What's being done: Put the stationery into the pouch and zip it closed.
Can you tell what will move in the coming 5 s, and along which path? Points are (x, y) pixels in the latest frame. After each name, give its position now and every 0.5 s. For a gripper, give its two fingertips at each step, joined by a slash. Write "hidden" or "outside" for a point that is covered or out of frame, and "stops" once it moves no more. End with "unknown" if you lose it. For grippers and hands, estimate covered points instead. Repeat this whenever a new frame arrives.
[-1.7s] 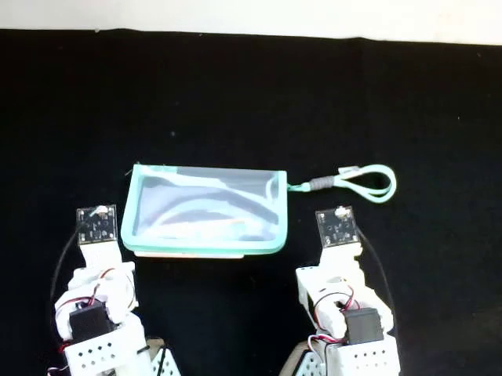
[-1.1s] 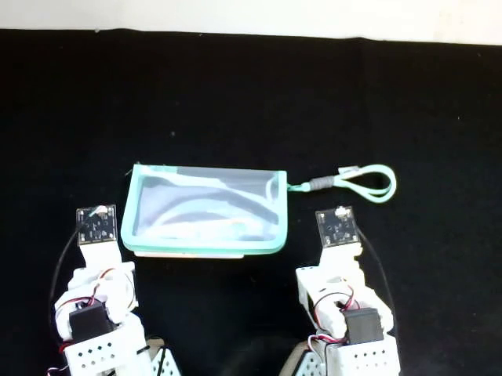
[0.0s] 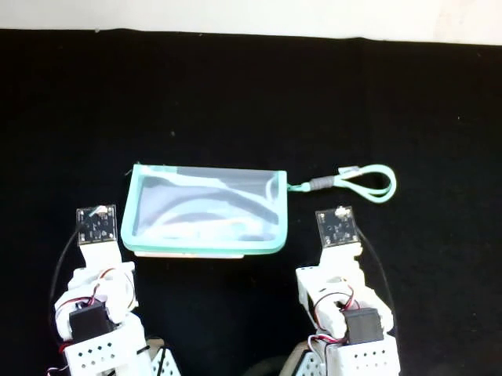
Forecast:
left gripper: (115, 257)/(119, 257) (111, 235)/(116, 235) (107, 214)/(112, 214) (105, 199)/(109, 199) (102, 189)/(107, 189) (95, 178)/(100, 178) (82, 168)/(86, 168) (83, 154)/(88, 154) (105, 156)/(112, 156) (126, 194)/(133, 194) (132, 212)/(144, 214)
right gripper: (317, 267)/(322, 266) (317, 267)/(322, 266) (317, 267)/(322, 266) (315, 256)/(320, 255) (312, 238)/(317, 237) (314, 229)/(319, 229) (326, 228)/(331, 227) (332, 218)/(339, 217) (345, 202)/(354, 202) (373, 183)/(388, 185) (370, 179)/(395, 183)

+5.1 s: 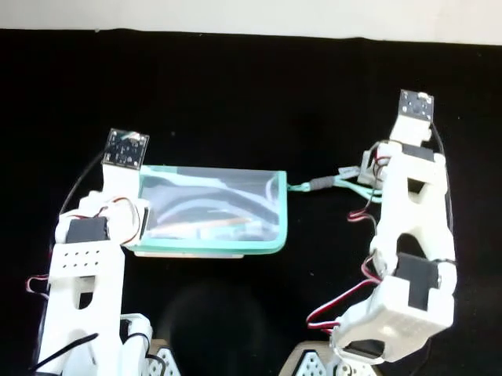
clear pouch with mint trim: (206, 210) (206, 210) (206, 208) (206, 210) (206, 210) (222, 217) (230, 229) (220, 219) (213, 214) (204, 214) (189, 204)
left gripper: (132, 215)/(144, 216) (132, 215)/(144, 216) (132, 215)/(144, 216) (132, 215)/(144, 216) (132, 215)/(144, 216) (146, 215)/(156, 217) (163, 203)/(172, 204) (152, 198)/(161, 200) (146, 196)/(155, 197) (131, 193)/(139, 194) (107, 193)/(114, 193)
right gripper: (370, 179)/(395, 182) (370, 179)/(392, 180) (373, 169)/(385, 165) (373, 169)/(380, 164) (378, 174)/(384, 171) (390, 186)/(395, 182) (375, 184)/(384, 180) (379, 142)/(388, 136) (360, 110)/(371, 103) (318, 98)/(329, 88) (288, 61)/(301, 48)

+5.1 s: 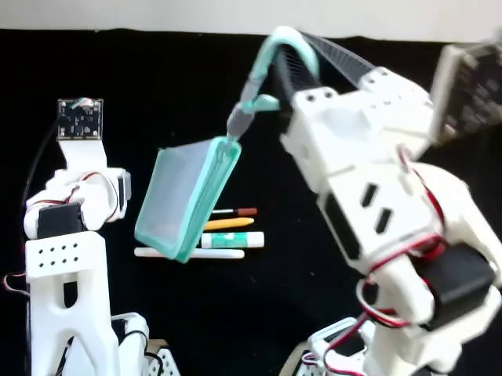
clear pouch with mint trim: (187, 197) (187, 197) (137, 219) (133, 213) (129, 206) (125, 200) (135, 200) (145, 200) (152, 204) (140, 229) (119, 253)
yellow pen: (200, 226) (206, 230) hidden hidden hidden (203, 229) hidden hidden hidden (219, 227) (219, 227)
black and brown marker: (206, 213) (211, 218) (211, 218) (210, 218) (210, 218) (209, 218) hidden hidden hidden (220, 215) (220, 215)
left gripper: (106, 194)/(113, 194) (83, 213)/(89, 211) (46, 237)/(52, 233) (46, 237)/(52, 233) (46, 237)/(52, 233) (46, 237)/(52, 233) (79, 240)/(84, 237) (111, 242)/(117, 241) (136, 243)/(142, 243) (120, 239)/(126, 238) (62, 232)/(67, 229)
right gripper: (282, 43)/(296, 32) (154, 38)/(169, 25) (11, 96)/(15, 77) (38, 64)/(44, 51) (64, 32)/(74, 26) (91, 0)/(104, 0) (58, 12)/(67, 4) (26, 23)/(30, 9) (0, 48)/(0, 28) (0, 105)/(0, 85) (17, 75)/(18, 58)

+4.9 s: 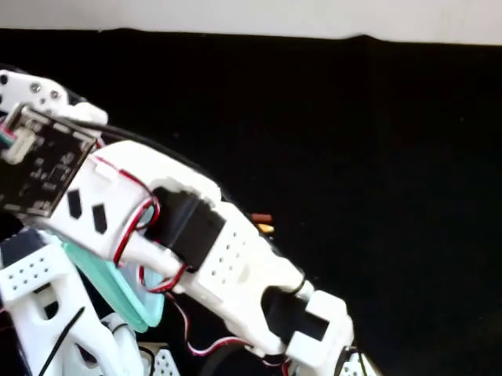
clear pouch with mint trim: (118, 258) (126, 230) (147, 208) (199, 201) (197, 175) (201, 191) (202, 217) (199, 218) (233, 224) (242, 213) (236, 211)
green and white glue stick: hidden hidden (241, 243) (241, 243) (241, 243) (241, 243) (241, 243) (241, 243) (243, 245) (245, 251) (246, 252)
left gripper: (66, 233)/(71, 230) (44, 226)/(49, 222) (38, 218)/(43, 214) (86, 205)/(93, 204) (90, 192)/(96, 192) (80, 179)/(86, 178) (80, 179)/(86, 178) (90, 186)/(96, 186) (120, 196)/(127, 196) (123, 179)/(129, 179) (115, 147)/(121, 148)
right gripper: (0, 85)/(0, 66) (83, 38)/(88, 29) (168, 8)/(178, 7) (247, 39)/(256, 32) (251, 26)/(261, 18) (221, 27)/(234, 18) (200, 74)/(216, 61) (187, 68)/(202, 59) (233, 45)/(255, 29) (242, 41)/(265, 23) (242, 41)/(265, 23)

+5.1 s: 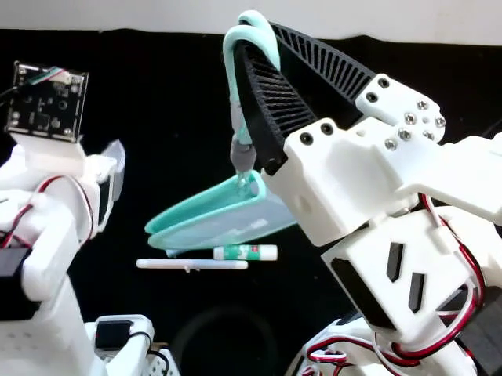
clear pouch with mint trim: (234, 211) (234, 212) (236, 212) (235, 216) (229, 229) (233, 216) (240, 197) (244, 212) (246, 227) (217, 224) (213, 225)
left gripper: (114, 140)/(119, 141) (170, 168)/(176, 170) (187, 168)/(192, 170) (193, 174)/(198, 176) (182, 188)/(187, 191) (180, 201)/(185, 204) (180, 214)/(185, 217) (206, 220)/(210, 224) (224, 223)/(229, 227) (178, 205)/(183, 208) (165, 188)/(171, 191)
right gripper: (242, 41)/(265, 23) (242, 41)/(265, 23) (240, 46)/(263, 28) (230, 43)/(251, 28) (206, 30)/(225, 20) (223, 16)/(243, 11) (250, 3)/(271, 2) (217, 0)/(237, 0) (179, 0)/(198, 0) (161, 0)/(181, 0) (158, 0)/(178, 0)

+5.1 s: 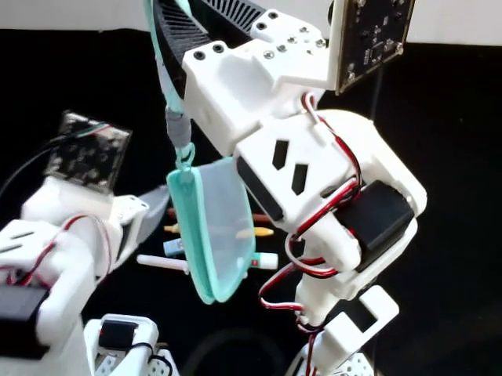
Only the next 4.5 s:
clear pouch with mint trim: (213, 226) (206, 222) (206, 225) (206, 227) (206, 229) (200, 225) (185, 221) (178, 222) (172, 221) (156, 218)
left gripper: (165, 185)/(170, 188) (159, 165)/(165, 168) (164, 170)/(169, 174) (169, 175)/(174, 179) (174, 180)/(179, 184) (183, 185)/(187, 189) (160, 177)/(165, 180) (143, 170)/(148, 173) (124, 161)/(129, 164) (100, 152)/(105, 154)
right gripper: (158, 0)/(178, 0) (158, 0)/(178, 0) (163, 0)/(183, 0) (168, 1)/(189, 0) (173, 1)/(194, 0) (194, 0)/(214, 0) (230, 0)/(251, 0) (257, 0)/(276, 0) (272, 4)/(289, 4) (293, 26)/(311, 23)

